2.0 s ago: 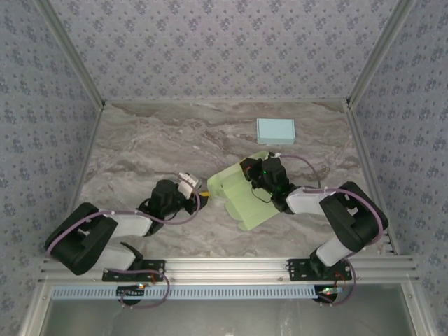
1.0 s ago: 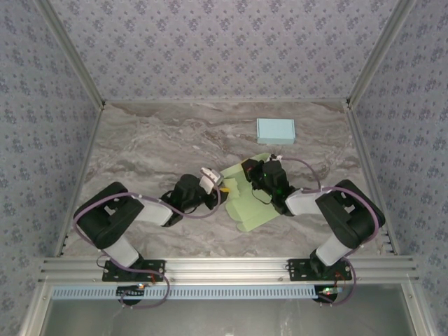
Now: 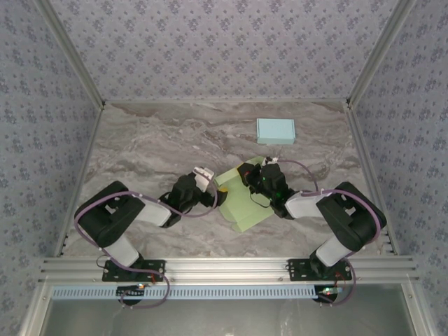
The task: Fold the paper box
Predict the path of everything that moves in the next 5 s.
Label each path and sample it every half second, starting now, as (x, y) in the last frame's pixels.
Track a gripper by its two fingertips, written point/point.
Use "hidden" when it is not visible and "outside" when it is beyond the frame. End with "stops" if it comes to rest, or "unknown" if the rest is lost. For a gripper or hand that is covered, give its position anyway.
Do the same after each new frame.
green paper box: (244, 195) (246, 195) (246, 197) (240, 201) (237, 201) (233, 208) (233, 209) (231, 207) (228, 204) (227, 202) (226, 201)
robot's left gripper: (206, 176)/(225, 188) (222, 180)/(231, 188) (220, 178)/(226, 183) (220, 178)/(224, 181) (219, 176)/(224, 180) (225, 180)/(229, 186) (226, 179)/(230, 186) (217, 179)/(225, 190) (211, 177)/(221, 185) (213, 172)/(220, 177) (221, 171)/(221, 172)
robot's right gripper: (237, 167)/(237, 167) (236, 168)/(236, 169) (234, 167)/(242, 170) (239, 187)/(251, 180) (250, 168)/(267, 158) (251, 194)/(255, 173) (245, 200)/(248, 184) (246, 195)/(248, 188) (242, 189)/(246, 182) (241, 190)/(246, 183) (239, 192)/(245, 186)

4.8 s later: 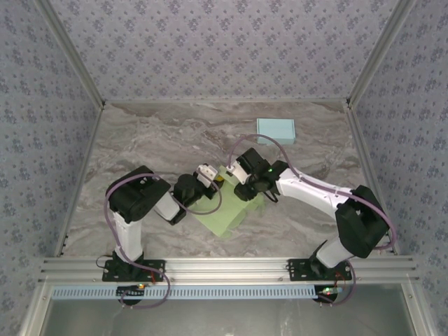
green paper box: (226, 202) (225, 200) (224, 200) (222, 199) (219, 198) (215, 195) (211, 193) (214, 190) (219, 187) stops
robot's left gripper: (217, 170)/(223, 175) (221, 171)/(222, 172) (216, 172)/(223, 177) (215, 169)/(219, 172) (207, 166)/(208, 166) (206, 164)/(207, 165) (203, 165)/(204, 165) (200, 167)/(201, 168) (197, 168)/(200, 168) (188, 174)/(208, 175) (168, 152)/(190, 148)
robot's right gripper: (239, 192)/(245, 186) (238, 193)/(244, 187) (238, 194)/(245, 188) (231, 198)/(241, 186) (260, 195)/(273, 178) (253, 194)/(258, 183) (235, 190)/(238, 184) (230, 183)/(239, 174) (229, 170)/(237, 165) (231, 167)/(235, 164) (226, 170)/(233, 165)

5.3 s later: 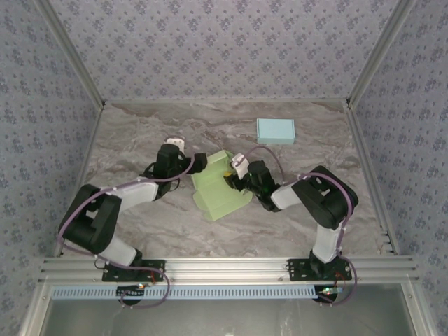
green paper box: (221, 186) (225, 185) (225, 185) (225, 186) (224, 188) (222, 192) (220, 197) (219, 200) stops
robot's left gripper: (182, 156)/(203, 155) (196, 148)/(214, 151) (202, 152)/(217, 155) (207, 153)/(217, 156) (210, 156)/(218, 158) (212, 157)/(219, 159) (215, 161)/(220, 163) (215, 165)/(219, 166) (217, 168)/(220, 169) stops
robot's right gripper: (226, 173)/(236, 165) (234, 177)/(241, 165) (242, 159)/(248, 147) (229, 164)/(231, 155) (227, 168)/(232, 160) (224, 166)/(229, 159) (221, 174)/(223, 170) (215, 178)/(221, 171) (215, 176)/(219, 170) (219, 171)/(220, 170) (221, 178)/(226, 174)

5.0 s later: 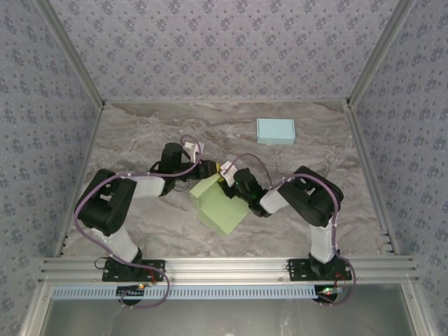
green paper box: (221, 202) (220, 202) (219, 202) (221, 202) (223, 201) (225, 199) (240, 195) (249, 194) (250, 195) stops
robot's left gripper: (216, 168)/(220, 168) (216, 167)/(220, 166) (217, 167)/(221, 167) (219, 168)/(222, 168) (219, 167)/(222, 167) (212, 166)/(219, 163) (183, 160)/(195, 153) (182, 173)/(194, 167) (216, 178)/(225, 185) (224, 174)/(231, 184) (218, 181)/(227, 187)
robot's right gripper: (221, 178)/(226, 174) (218, 176)/(223, 172) (222, 173)/(223, 172) (221, 174)/(227, 169) (223, 169)/(225, 168) (229, 161)/(230, 160) (237, 160)/(238, 158) (230, 187)/(228, 175) (250, 169)/(263, 155) (254, 180)/(262, 175) (249, 178)/(250, 175)

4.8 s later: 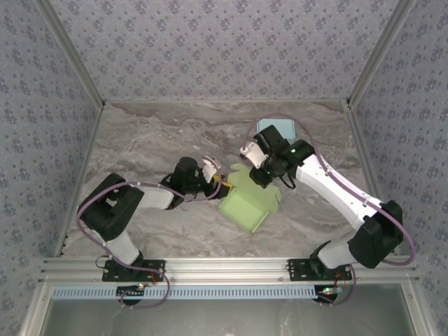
green paper box: (250, 198) (249, 199) (248, 200) (246, 198) (243, 194) (239, 190) (237, 187) (235, 185) (231, 177) (226, 172) (225, 171)
robot's left gripper: (224, 177)/(231, 186) (213, 176)/(226, 182) (201, 179)/(214, 178) (192, 184)/(205, 177) (207, 185)/(218, 183) (214, 184)/(223, 189) (219, 185)/(222, 188) (218, 182)/(222, 184) (209, 181)/(213, 179) (200, 182)/(211, 177) (190, 171)/(205, 172)
robot's right gripper: (254, 177)/(256, 175) (250, 171)/(250, 168) (253, 182)/(257, 162) (249, 182)/(249, 182) (256, 172)/(256, 171) (255, 174)/(256, 174) (254, 176)/(254, 175) (248, 183)/(249, 175) (266, 167)/(273, 155) (260, 176)/(269, 168) (245, 165)/(253, 157)

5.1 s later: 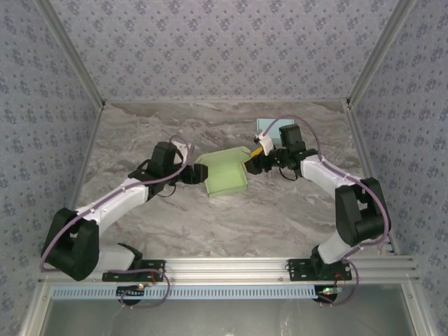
green paper box: (225, 171) (222, 174) (216, 177) (214, 176) (209, 185) (210, 183) (210, 180) (210, 180) (209, 185) stops
robot's left gripper: (192, 169)/(207, 171) (197, 166)/(203, 167) (194, 167)/(197, 167) (193, 168)/(196, 168) (194, 179)/(196, 178) (195, 175)/(198, 175) (194, 177)/(197, 177) (195, 179)/(197, 179) (190, 190)/(193, 190) (187, 185)/(199, 184) (166, 172)/(187, 166)
robot's right gripper: (243, 164)/(252, 156) (238, 160)/(241, 157) (234, 166)/(235, 165) (230, 167)/(232, 166) (225, 178)/(231, 177) (223, 179)/(234, 178) (228, 174)/(232, 173) (226, 175)/(230, 175) (222, 186)/(231, 183) (232, 200)/(243, 193) (246, 171)/(262, 173)

